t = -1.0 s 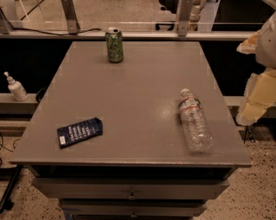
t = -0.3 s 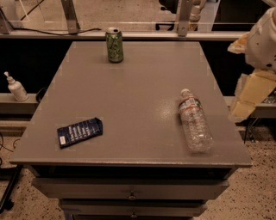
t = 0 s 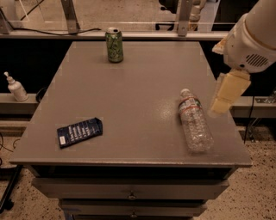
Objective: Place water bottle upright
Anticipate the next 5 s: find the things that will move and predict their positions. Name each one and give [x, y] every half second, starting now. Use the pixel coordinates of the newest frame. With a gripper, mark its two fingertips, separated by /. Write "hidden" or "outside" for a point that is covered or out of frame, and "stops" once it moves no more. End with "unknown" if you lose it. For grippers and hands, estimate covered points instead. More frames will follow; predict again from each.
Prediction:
clear plastic water bottle: [194, 122] [194, 122] [194, 122] [194, 122] [194, 122] [194, 122] [195, 121] [193, 114] [185, 98] [177, 82] [172, 68]
robot gripper with yellow fingers: [213, 113]/[213, 50] [183, 111]/[200, 58] [167, 112]/[195, 68] [163, 112]/[196, 76] [160, 110]/[198, 82] [163, 114]/[200, 92] [169, 114]/[198, 98] [172, 107]/[191, 96] [163, 91]/[182, 80] [157, 73]/[172, 61] [156, 57]/[167, 46]

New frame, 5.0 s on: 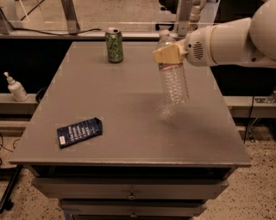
clear plastic water bottle: [172, 68] [178, 67] [174, 64] [169, 62] [173, 62] [181, 67] [186, 74] [188, 79] [191, 82] [192, 84] [193, 84]
robot gripper with yellow fingers: [156, 57]/[167, 46] [164, 55]/[172, 44] [161, 53]/[168, 42] [156, 53]/[163, 40] [161, 56]/[168, 40] [171, 63]/[179, 45] [177, 70]/[187, 52] [181, 75]/[191, 56] [185, 79]/[193, 60] [186, 81]/[194, 61] [187, 82]/[196, 63]

